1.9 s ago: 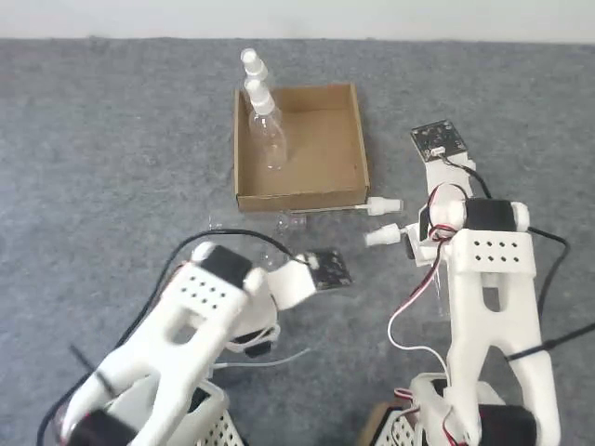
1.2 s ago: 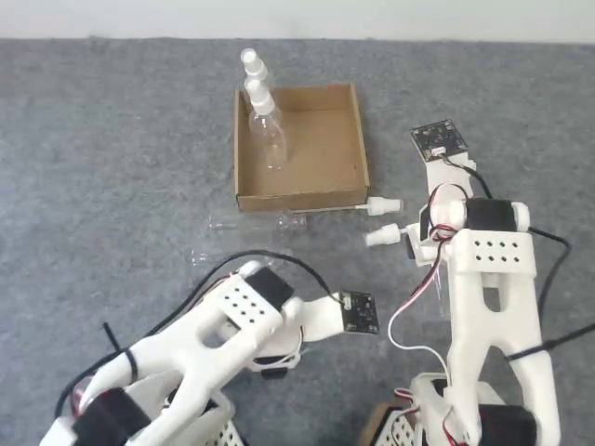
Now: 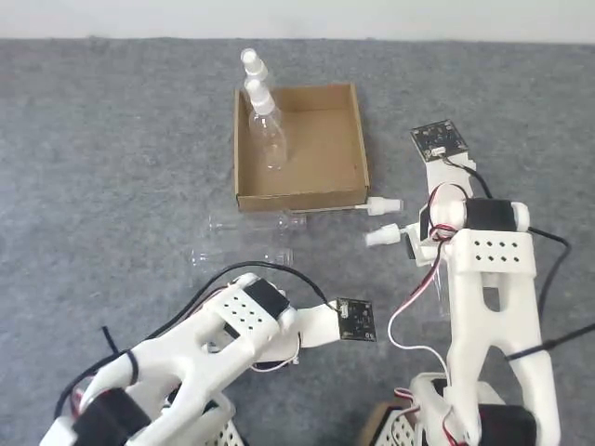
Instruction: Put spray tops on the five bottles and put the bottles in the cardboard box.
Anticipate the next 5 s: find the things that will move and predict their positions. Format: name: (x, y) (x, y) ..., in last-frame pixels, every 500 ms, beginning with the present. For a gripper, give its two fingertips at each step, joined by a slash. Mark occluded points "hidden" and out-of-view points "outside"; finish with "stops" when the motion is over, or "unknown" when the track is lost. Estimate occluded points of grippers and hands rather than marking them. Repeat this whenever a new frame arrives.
white spray top with tube: hidden hidden (196, 281) (136, 265) (102, 296) (89, 296) (86, 294) (83, 297) (87, 304) (96, 313) (102, 317)
left gripper: (201, 361)/(203, 374) (205, 294)/(215, 304) (183, 288)/(197, 295) (125, 286)/(147, 283) (87, 310)/(114, 300) (57, 324)/(86, 307) (42, 331)/(72, 315) (67, 327)/(99, 322) (91, 311)/(125, 313) (104, 289)/(138, 295) (103, 289)/(133, 308)

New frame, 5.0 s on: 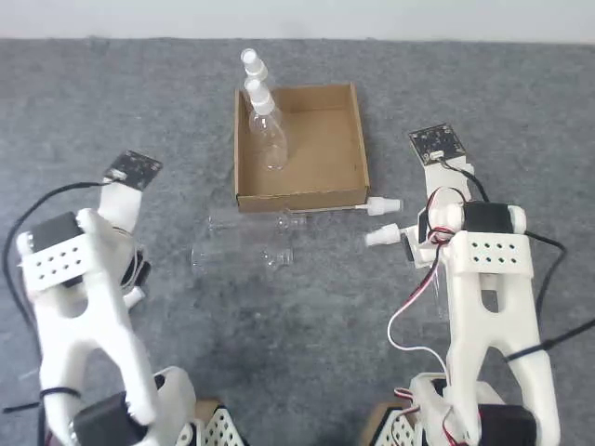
white spray top with tube: (102, 317) (99, 319) hidden hidden hidden hidden hidden hidden (152, 246) (163, 203) (177, 149)
clear plastic bottle: (446, 282) (446, 282) (446, 282) (446, 282) (446, 282) (446, 282) (440, 284) (431, 287) (425, 281) hidden hidden
left gripper: (103, 289)/(133, 308) (104, 290)/(132, 312) (106, 291)/(133, 313) (108, 291)/(134, 314) (111, 292)/(133, 313) (114, 292)/(130, 309) (114, 284)/(127, 296) (112, 270)/(126, 277) (137, 230)/(152, 232) (146, 172)/(164, 167) (149, 110)/(169, 100)
right gripper: (428, 278)/(465, 272) (428, 278)/(465, 272) (428, 278)/(465, 272) (428, 278)/(465, 272) (428, 278)/(465, 272) (428, 278)/(465, 272) (422, 279)/(459, 273) (413, 280)/(450, 275) (407, 274)/(444, 268) (402, 268)/(439, 262) (396, 262)/(434, 256)

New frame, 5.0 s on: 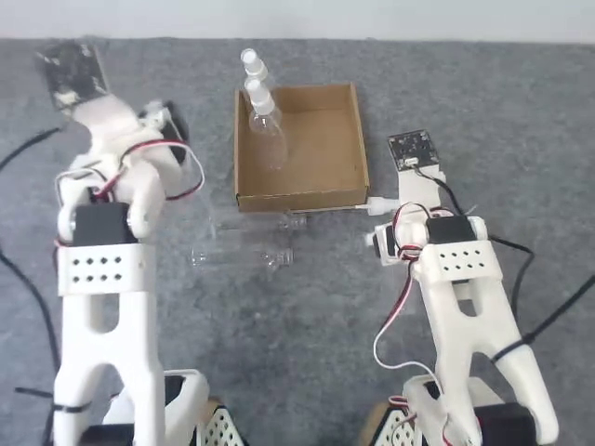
white spray top with tube: (177, 149) (194, 115) (198, 117) (198, 128) (216, 138) (255, 147) (276, 154) (289, 169) (308, 190) (327, 211) (337, 219)
clear plastic bottle: hidden (393, 251) (377, 253) (358, 256) (342, 261) (337, 264) (337, 264) (340, 263) (343, 261) (347, 260) (351, 257)
left gripper: (149, 110)/(169, 100) (160, 72)/(186, 60) (160, 76)/(187, 65) (157, 91)/(184, 81) (176, 102)/(204, 92) (221, 109)/(249, 103) (247, 114)/(275, 112) (267, 129)/(293, 131) (294, 153)/(319, 158) (320, 177)/(345, 185) (332, 187)/(356, 196)
right gripper: (396, 262)/(434, 256) (371, 254)/(414, 241) (350, 255)/(393, 236) (331, 257)/(373, 233) (316, 262)/(354, 232) (312, 265)/(348, 233) (312, 265)/(348, 233) (314, 264)/(350, 232) (318, 263)/(353, 231) (321, 262)/(357, 230) (325, 259)/(361, 227)

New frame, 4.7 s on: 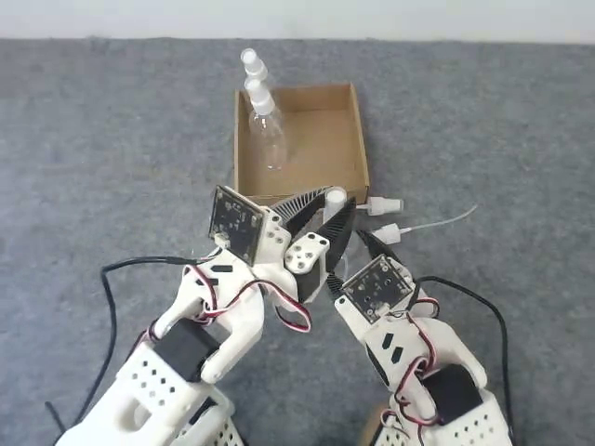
white spray top with tube: (335, 219) (338, 219) (341, 219) (344, 221) (346, 226) (348, 225) (349, 224) (348, 222) (345, 222) (336, 227) (327, 232)
clear plastic bottle: (349, 259) (353, 256) (356, 253) (358, 251) (356, 253) (356, 251) (356, 250) (354, 249) (351, 249) (342, 252) (333, 255)
left gripper: (331, 187)/(355, 196) (333, 187)/(357, 197) (335, 187)/(359, 197) (337, 190)/(360, 201) (338, 196)/(361, 207) (338, 210)/(370, 228) (337, 223)/(378, 249) (320, 214)/(363, 240) (259, 184)/(310, 202) (261, 186)/(310, 202) (263, 188)/(311, 202)
right gripper: (323, 261)/(358, 230) (327, 257)/(363, 225) (331, 253)/(369, 219) (333, 250)/(371, 217) (330, 250)/(368, 218) (331, 248)/(369, 218) (331, 246)/(369, 217) (329, 245)/(367, 216) (326, 244)/(364, 215) (314, 248)/(355, 218) (303, 252)/(345, 221)

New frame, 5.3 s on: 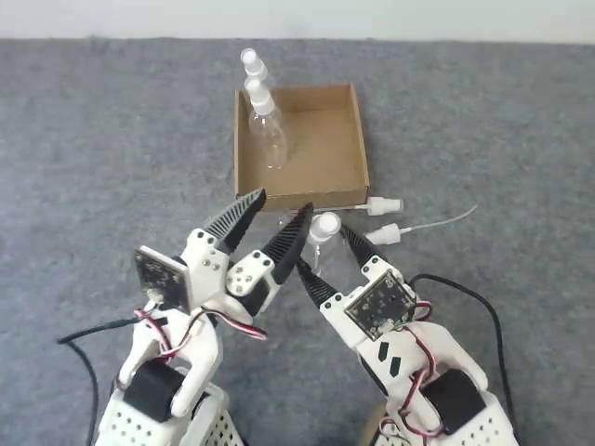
white spray top with tube: (322, 235) (323, 232) (325, 230) (327, 220) (332, 204) (332, 172) (288, 135) (266, 127) (252, 126) (255, 137) (260, 144)
clear plastic bottle: (327, 257) (328, 254) (328, 250) (325, 235) (321, 209) (313, 169) (285, 149) (269, 149) (259, 152) (262, 161) (265, 166)
left gripper: (264, 189)/(311, 203) (203, 179)/(246, 181) (142, 169)/(181, 159) (107, 183)/(141, 168) (92, 208)/(122, 191) stops
right gripper: (296, 255)/(339, 223) (298, 253)/(340, 221) (301, 251)/(340, 218) (300, 237)/(340, 205) (296, 214)/(342, 180) (288, 180)/(341, 145) (257, 152)/(309, 120) (243, 149)/(285, 119) (234, 151)/(270, 122) (238, 160)/(272, 133) (243, 164)/(276, 140)

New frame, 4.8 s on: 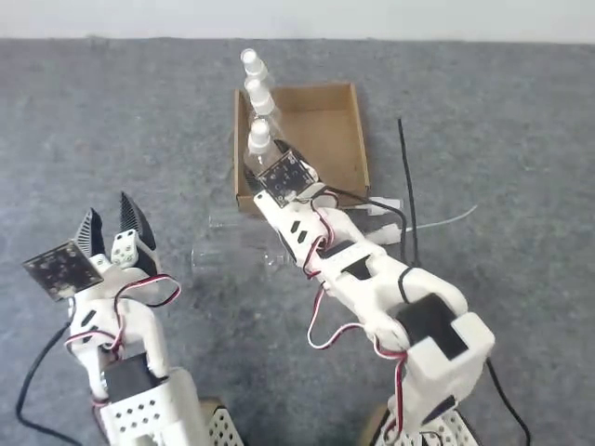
white spray top with tube: (259, 144) (262, 143) (264, 140) (267, 135) stops
right gripper: (244, 164)/(276, 139) (243, 164)/(277, 141) (243, 163)/(278, 141) (244, 160)/(280, 140) (250, 169)/(293, 145) (254, 174)/(300, 147) (260, 175)/(305, 147) (281, 165)/(327, 140) (317, 170)/(362, 149) (344, 211)/(389, 194) (312, 241)/(360, 230)

